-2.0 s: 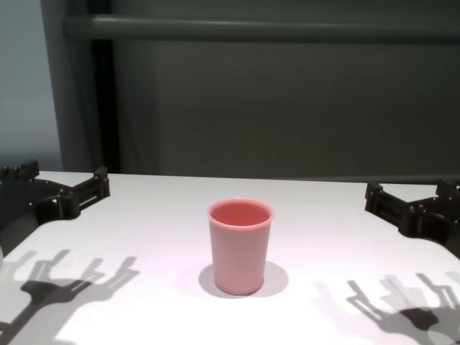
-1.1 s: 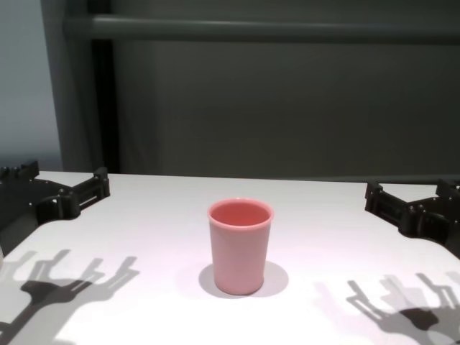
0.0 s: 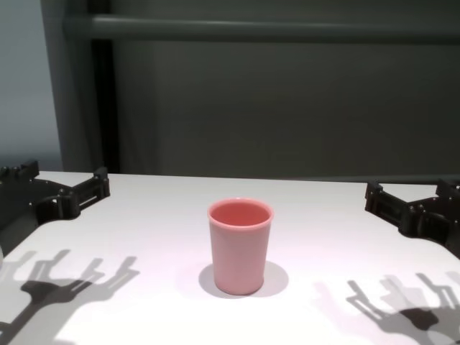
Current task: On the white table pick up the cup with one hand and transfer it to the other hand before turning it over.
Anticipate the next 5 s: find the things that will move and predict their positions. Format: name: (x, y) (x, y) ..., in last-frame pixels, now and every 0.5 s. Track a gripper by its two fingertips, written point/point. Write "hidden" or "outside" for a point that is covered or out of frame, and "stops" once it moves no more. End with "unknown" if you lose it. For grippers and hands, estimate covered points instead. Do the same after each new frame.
robot's left gripper: (35, 162)/(99, 168) (35, 162)/(99, 168) (35, 162)/(99, 168) (42, 166)/(104, 172) (53, 165)/(114, 176) (55, 135)/(114, 156) (58, 85)/(114, 119) (82, 49)/(127, 98) (129, 33)/(154, 96) (179, 53)/(179, 124) (209, 94)/(190, 166)

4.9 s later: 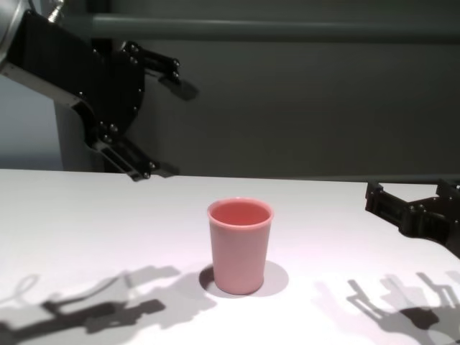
robot's left gripper: (204, 87)/(188, 159) (230, 122)/(198, 191) (248, 159)/(203, 222) (248, 182)/(199, 239) (253, 195)/(202, 249) (260, 207)/(210, 259) (260, 219)/(210, 270) (261, 229)/(211, 279) stops

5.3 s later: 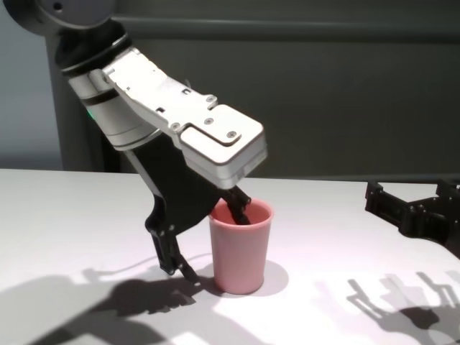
pink plastic cup: (240, 245) (240, 245) (236, 243) (236, 231) (237, 230) (241, 215) (255, 156) (269, 97) (284, 59) (302, 50) (319, 42)
robot's left gripper: (257, 232)/(211, 278) (251, 240)/(220, 271) (242, 247)/(228, 261) (236, 249)/(231, 254) (237, 251)/(234, 255) (243, 236)/(240, 241) (258, 182)/(257, 187) (279, 115)/(279, 119) (297, 53)/(299, 55) (325, 37)/(327, 39) (332, 39)/(335, 41)

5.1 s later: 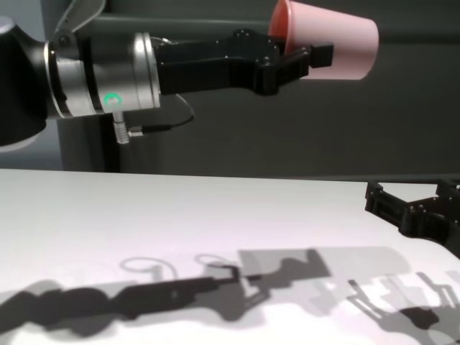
pink plastic cup: (323, 40) (315, 48) (303, 52) (297, 53) stops
robot's left gripper: (331, 40)/(333, 42) (321, 46)/(323, 48) (307, 52)/(309, 53) stops
robot's right gripper: (376, 188)/(443, 186) (376, 188)/(443, 186) (376, 188)/(443, 186) (376, 188)/(443, 186) (376, 188)/(443, 186) (383, 182)/(450, 186) (411, 163)/outside (440, 137)/outside (450, 110)/outside (451, 94)/outside (444, 80)/(436, 147)

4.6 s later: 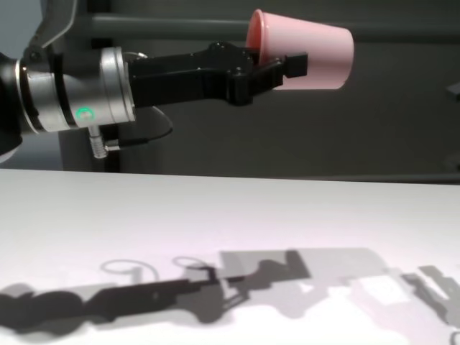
robot's right gripper: (450, 91)/(452, 155) (440, 74)/(429, 142) (411, 54)/(397, 123) (373, 36)/(357, 107) (343, 25)/(324, 97) (323, 20)/(304, 93) (318, 18)/(298, 91) (318, 18)/(299, 91) (317, 23)/(300, 87) (316, 27)/(301, 82) (316, 28)/(302, 82)

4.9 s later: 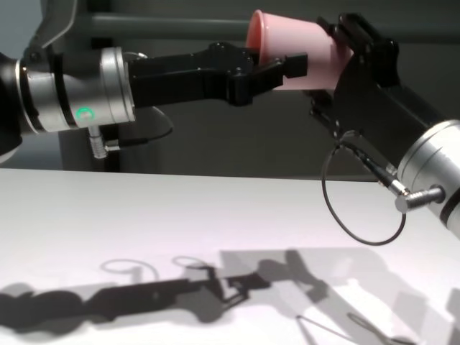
robot's left gripper: (306, 51)/(308, 53) (306, 49)/(312, 54) (305, 45)/(321, 57) (301, 42)/(326, 61) (298, 41)/(328, 63) (293, 44)/(322, 67) (254, 53)/(281, 75) (181, 67)/(210, 87) (107, 108)/(145, 127) (74, 153)/(118, 171) (72, 175)/(117, 192)

